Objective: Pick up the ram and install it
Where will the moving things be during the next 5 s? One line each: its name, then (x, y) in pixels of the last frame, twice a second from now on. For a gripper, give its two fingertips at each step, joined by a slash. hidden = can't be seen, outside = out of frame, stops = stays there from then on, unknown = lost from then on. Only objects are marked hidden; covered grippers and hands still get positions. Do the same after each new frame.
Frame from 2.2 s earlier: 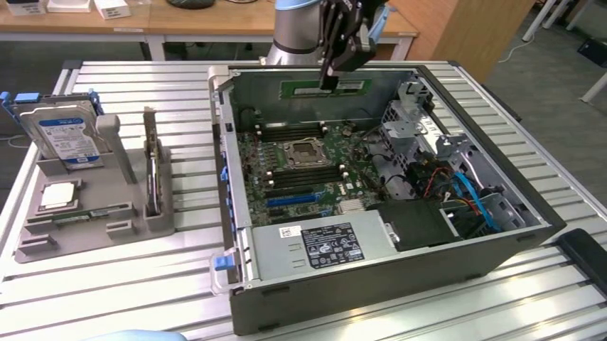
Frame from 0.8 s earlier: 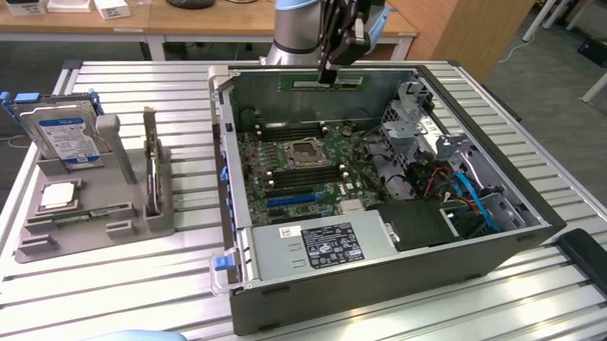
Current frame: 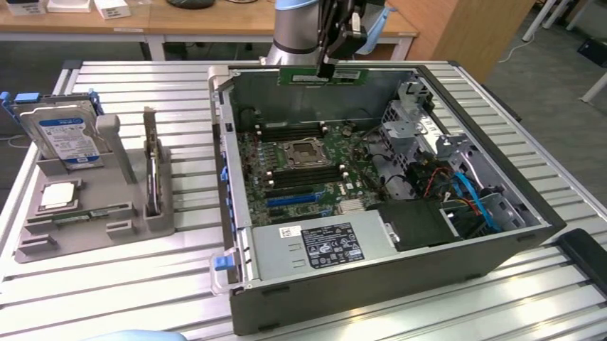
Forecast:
green RAM stick: (323, 77) (323, 77) (323, 77) (323, 77) (322, 79) (321, 83) (320, 89) (319, 94) (318, 98) (318, 102) (316, 108)
gripper: (322, 73)/(322, 74) (322, 73)/(322, 74) (322, 73)/(322, 74) (322, 73)/(322, 75) (321, 75)/(322, 76) (321, 80)/(321, 81) (319, 85)/(320, 86) (318, 90)/(319, 91) (317, 95)/(318, 96) (316, 100)/(317, 101) (315, 105)/(316, 106)

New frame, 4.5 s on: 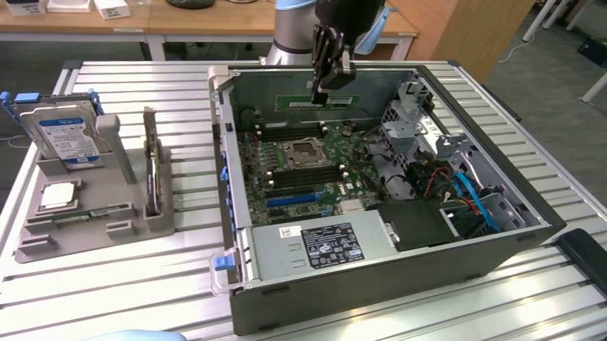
green RAM stick: (318, 102) (316, 108) (314, 113) (312, 117) (311, 121) (310, 126) (309, 130) (309, 134) stops
gripper: (316, 100)/(317, 101) (315, 105)/(316, 106) (314, 109)/(315, 110) (313, 114)/(314, 115) (312, 118)/(313, 119) (312, 123)/(312, 124) (311, 127)/(311, 128) (310, 131)/(311, 133) (310, 135)/(310, 137) stops

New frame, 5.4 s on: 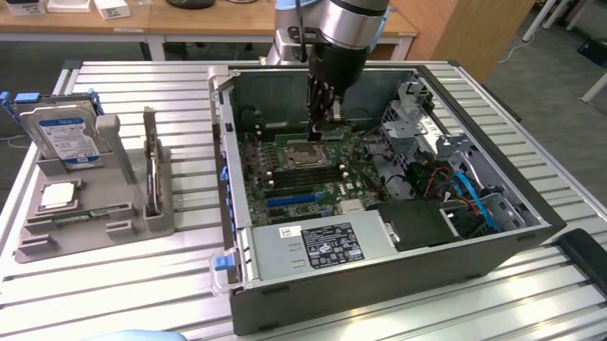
green RAM stick: (309, 139) (309, 142) (309, 144) (309, 147) (309, 149) (309, 151) (309, 153) (308, 155) (308, 157) stops
gripper: (312, 137)/(312, 138) (311, 140)/(312, 141) (311, 142)/(312, 143) (311, 145)/(312, 146) (311, 148)/(312, 149) (311, 150)/(312, 151) (311, 152)/(311, 153) (311, 153)/(311, 154) (311, 155)/(311, 156) stops

